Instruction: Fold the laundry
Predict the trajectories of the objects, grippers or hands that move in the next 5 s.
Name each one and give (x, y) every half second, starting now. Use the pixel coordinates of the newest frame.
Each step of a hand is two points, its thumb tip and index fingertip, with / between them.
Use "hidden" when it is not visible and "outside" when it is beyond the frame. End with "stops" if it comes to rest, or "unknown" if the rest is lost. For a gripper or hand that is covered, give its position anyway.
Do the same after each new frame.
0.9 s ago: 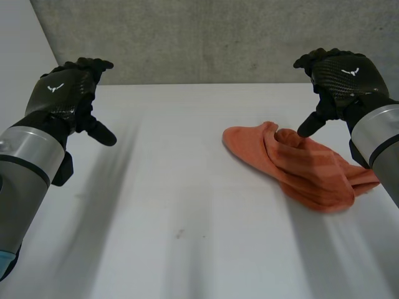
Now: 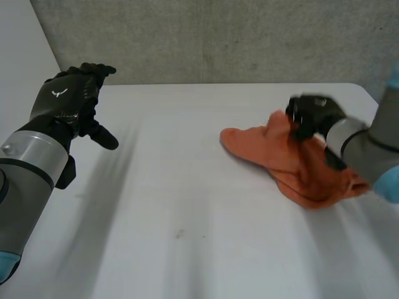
orange towel: (297, 159) (259, 187) (221, 216) (220, 219) (207, 115) (196, 78) (195, 131) (193, 161) (188, 152) (193, 175) (192, 96)
left robot hand: (115, 145)/(115, 70) (135, 164)/(143, 90) (155, 184)/(171, 110) (177, 208)/(193, 168) (137, 111)/(144, 93) (101, 75)/(106, 59) (98, 135)/(105, 114) (95, 171)/(103, 147) (82, 163)/(90, 137) (80, 196)/(90, 172) outside
right robot hand: (295, 137)/(288, 116) (289, 158)/(276, 121) (282, 178)/(263, 126) (284, 192)/(256, 152) (308, 90)/(289, 70) (307, 57)/(289, 40) (282, 120)/(249, 94) (267, 157)/(229, 129) (297, 116)/(275, 89) (318, 158)/(298, 134) outside

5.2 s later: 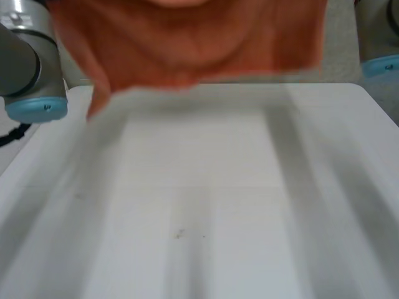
orange towel: (187, 31) (188, 80) (188, 129) (189, 169) (189, 169) (189, 169) (189, 169) (188, 168) (183, 177) (191, 194) (193, 181)
left robot hand: outside outside outside (89, 210)/(110, 172) (89, 204)/(118, 174) (92, 203)/(120, 175) (83, 200)/(110, 173) (75, 197)/(99, 173) (31, 219)/(54, 190) (28, 224)/(47, 194) (67, 164)/(80, 138)
right robot hand: outside outside outside (317, 186)/(303, 163) (319, 190)/(303, 167) (319, 193)/(303, 169) (318, 193)/(303, 169) (318, 194)/(302, 170) (340, 215)/(321, 192) (353, 221)/(331, 199) (319, 167)/(301, 143)

